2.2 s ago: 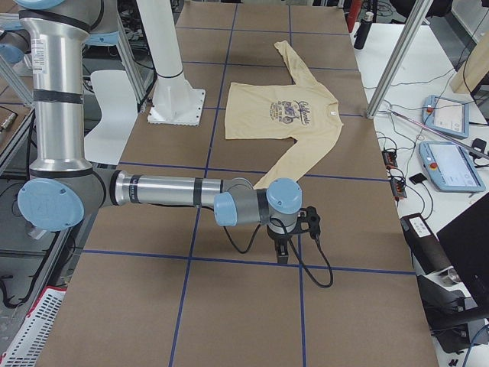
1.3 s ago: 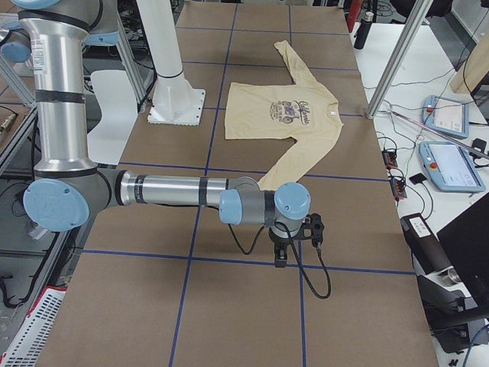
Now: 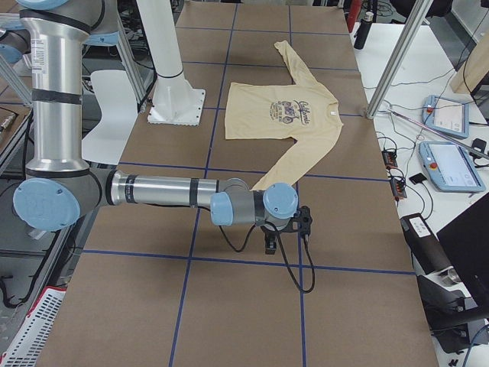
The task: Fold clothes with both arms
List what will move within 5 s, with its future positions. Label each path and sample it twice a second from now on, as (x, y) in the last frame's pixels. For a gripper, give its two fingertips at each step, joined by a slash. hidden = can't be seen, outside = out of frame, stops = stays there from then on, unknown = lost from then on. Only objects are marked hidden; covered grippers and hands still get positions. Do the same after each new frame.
robot's right gripper: (270, 220)/(269, 246) (273, 209)/(271, 231) (264, 201)/(261, 220) (253, 202)/(251, 221) (253, 204)/(251, 217) (256, 204)/(255, 209) (256, 207)/(256, 208) (260, 204)/(258, 217) (259, 203)/(257, 219) (258, 205)/(255, 219) (256, 209)/(256, 212)

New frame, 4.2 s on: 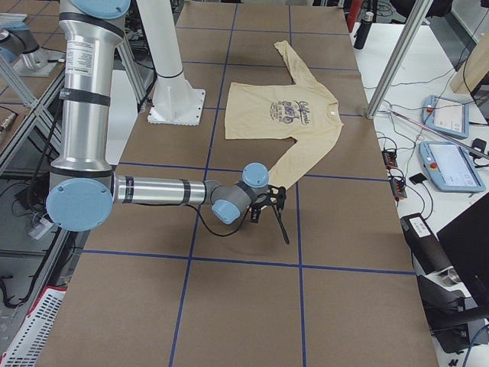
yellow long-sleeve shirt: (289, 119) (289, 119) (289, 119) (289, 118) (288, 115) (287, 112) (285, 110) stops
robot's left gripper: outside/(281, 1) outside/(281, 1) outside/(281, 1) outside/(281, 1) outside/(281, 1) outside/(281, 1) outside/(280, 1) outside/(280, 1) (283, 9)/(278, 12) (283, 21)/(279, 25) (289, 30)/(286, 35)
robot's right gripper: (259, 203)/(256, 219) (257, 206)/(255, 219) (256, 207)/(256, 207) (279, 170)/(279, 170) (305, 114)/(305, 114) (313, 79)/(313, 79) (312, 63)/(312, 63) (310, 64)/(310, 65) (313, 54)/(311, 63) (315, 55)/(310, 69) (309, 90)/(303, 106)

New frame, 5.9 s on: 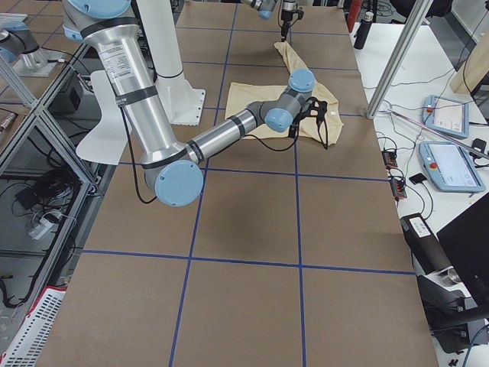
robot's left gripper: (284, 41)/(282, 43) (285, 41)/(283, 43) (286, 40)/(285, 42) (286, 40)/(285, 42) (286, 40)/(284, 42) (286, 40)/(284, 43) (285, 41)/(284, 43) (284, 42)/(284, 42) (281, 43)/(281, 43) (285, 41)/(285, 41) (296, 41)/(296, 41)
robot's right gripper: (298, 118)/(293, 136) (297, 117)/(292, 135) (297, 117)/(292, 135) (297, 117)/(292, 135) (297, 118)/(292, 135) (297, 118)/(292, 136) (297, 118)/(292, 136) (297, 117)/(292, 135) (297, 118)/(292, 136) (296, 119)/(291, 137) (296, 131)/(290, 150)

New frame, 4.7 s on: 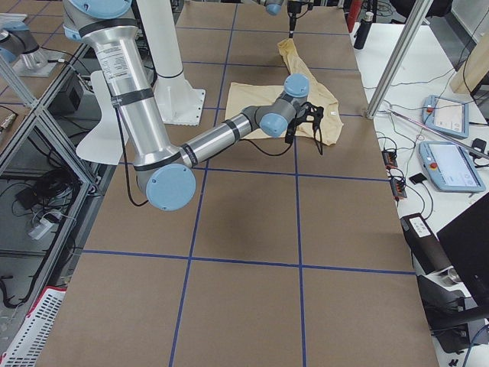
robot's left gripper: (290, 40)/(290, 40) (300, 48)/(300, 48) (305, 70)/(305, 70) (308, 94)/(308, 94) (310, 103)/(311, 103) (299, 94)/(307, 94) (286, 75)/(291, 74) (287, 66)/(290, 65) stops
robot's right gripper: (295, 123)/(290, 142) (297, 140)/(291, 159) (297, 160)/(291, 180) (297, 167)/(292, 188) (298, 168)/(293, 189) (292, 156)/(285, 175) (263, 125)/(254, 141) (238, 125)/(228, 138) (236, 127)/(226, 140) stops

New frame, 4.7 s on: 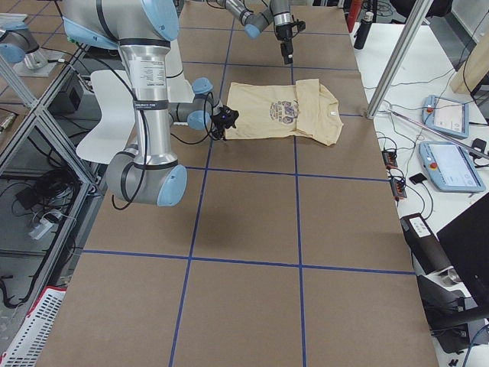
robot's left gripper: (287, 66)/(290, 65) (287, 66)/(290, 65) (287, 66)/(290, 65) (287, 66)/(291, 65) (287, 66)/(291, 65) (284, 67)/(289, 66) (263, 67)/(268, 68) (239, 75)/(244, 79) (229, 81)/(233, 85) stops
robot's right gripper: (234, 129)/(225, 140) (233, 129)/(224, 140) (232, 131)/(225, 140) (231, 133)/(225, 139) (228, 136)/(228, 136) (227, 134)/(227, 134) (221, 133)/(221, 133) stops

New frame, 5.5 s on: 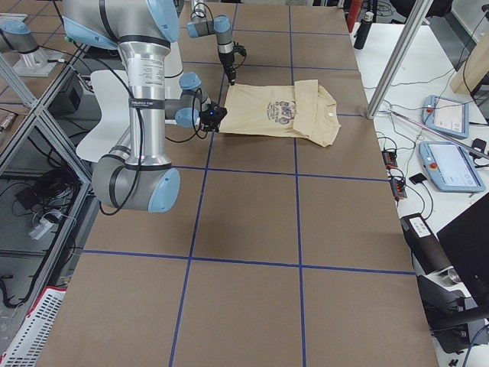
yellow long-sleeve shirt: (280, 111) (275, 112) (270, 112) (273, 113) (278, 114) (283, 115) (289, 116) (291, 116) stops
robot's left gripper: (231, 84)/(233, 86) (231, 84)/(231, 84) (224, 79)/(225, 79) (219, 73)/(219, 73) (237, 70)/(237, 70) (274, 67)/(274, 68) (296, 71)/(296, 71) (308, 80)/(308, 80) (312, 84)/(312, 84) stops
robot's right gripper: (217, 132)/(217, 132) (217, 132)/(217, 132) (207, 126)/(207, 126) (200, 119)/(200, 119) (225, 120)/(225, 120) (269, 123)/(269, 123) (296, 134)/(296, 134) (310, 140)/(310, 140) (313, 143)/(313, 143) (314, 143)/(314, 144) (317, 137)/(313, 144)

